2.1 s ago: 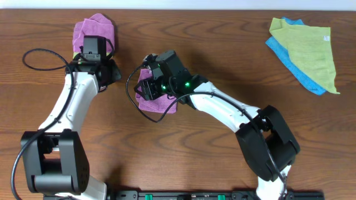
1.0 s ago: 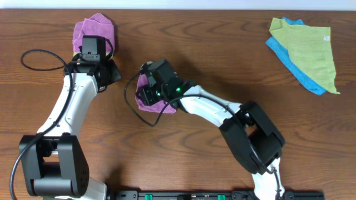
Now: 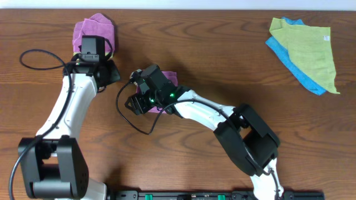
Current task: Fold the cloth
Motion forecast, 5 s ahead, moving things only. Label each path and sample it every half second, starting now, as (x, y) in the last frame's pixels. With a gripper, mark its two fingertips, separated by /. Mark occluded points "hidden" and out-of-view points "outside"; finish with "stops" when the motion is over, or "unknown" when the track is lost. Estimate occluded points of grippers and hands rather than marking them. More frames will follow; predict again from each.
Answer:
robot's left gripper: (104, 76)/(108, 75) (92, 74)/(98, 71) (96, 77)/(102, 74) (100, 77)/(105, 74) (100, 77)/(105, 74) (100, 77)/(106, 74) (100, 77)/(105, 74) (95, 75)/(102, 70) (108, 83)/(112, 79) (125, 98)/(130, 92) (132, 107)/(141, 95)
robot's right gripper: (126, 105)/(138, 98) (148, 89)/(156, 85) (172, 72)/(177, 70) (160, 88)/(160, 88) (154, 91)/(154, 91) (147, 97)/(147, 97) (142, 101)/(142, 101) (159, 83)/(159, 83) (230, 79)/(230, 79) (257, 118)/(257, 118) (246, 121)/(275, 116)

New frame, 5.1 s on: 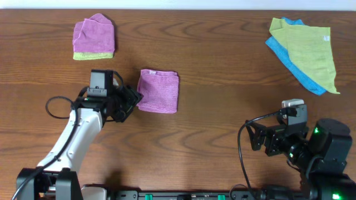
purple cloth with white tag: (157, 91) (157, 91) (159, 90) (160, 89) (161, 84) (145, 63) (117, 33) (108, 16) (103, 17) (101, 26) (98, 32)
robot's left gripper: (132, 109)/(142, 96) (135, 118)/(144, 101) (143, 115)/(152, 97) (152, 101)/(156, 92) (155, 96)/(155, 95) (142, 50)/(142, 49) (115, 28)/(115, 28) (107, 10)/(107, 9) (102, 12)/(102, 11) (100, 22)/(100, 21) (94, 35)/(94, 35)

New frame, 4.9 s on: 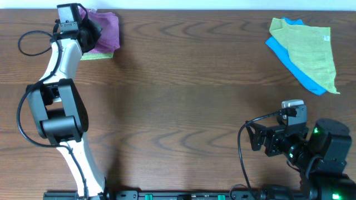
robot's left gripper: (95, 33)/(96, 32) (86, 41)/(90, 35) (78, 51)/(91, 32) (71, 47)/(86, 28) (61, 35)/(81, 15) (55, 46)/(78, 25) (37, 79)/(70, 61) (54, 116)/(84, 102) (75, 137)/(104, 129) (85, 137)/(114, 135) (89, 143)/(118, 143)

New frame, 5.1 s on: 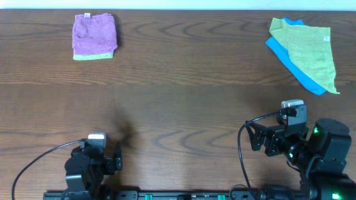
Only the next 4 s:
robot's right gripper: (247, 122)/(275, 117) (247, 122)/(275, 117) (247, 122)/(275, 117) (251, 121)/(281, 117) (252, 133)/(282, 132) (243, 139)/(271, 135) (245, 138)/(274, 135) (248, 137)/(277, 136) (248, 137)/(278, 136)

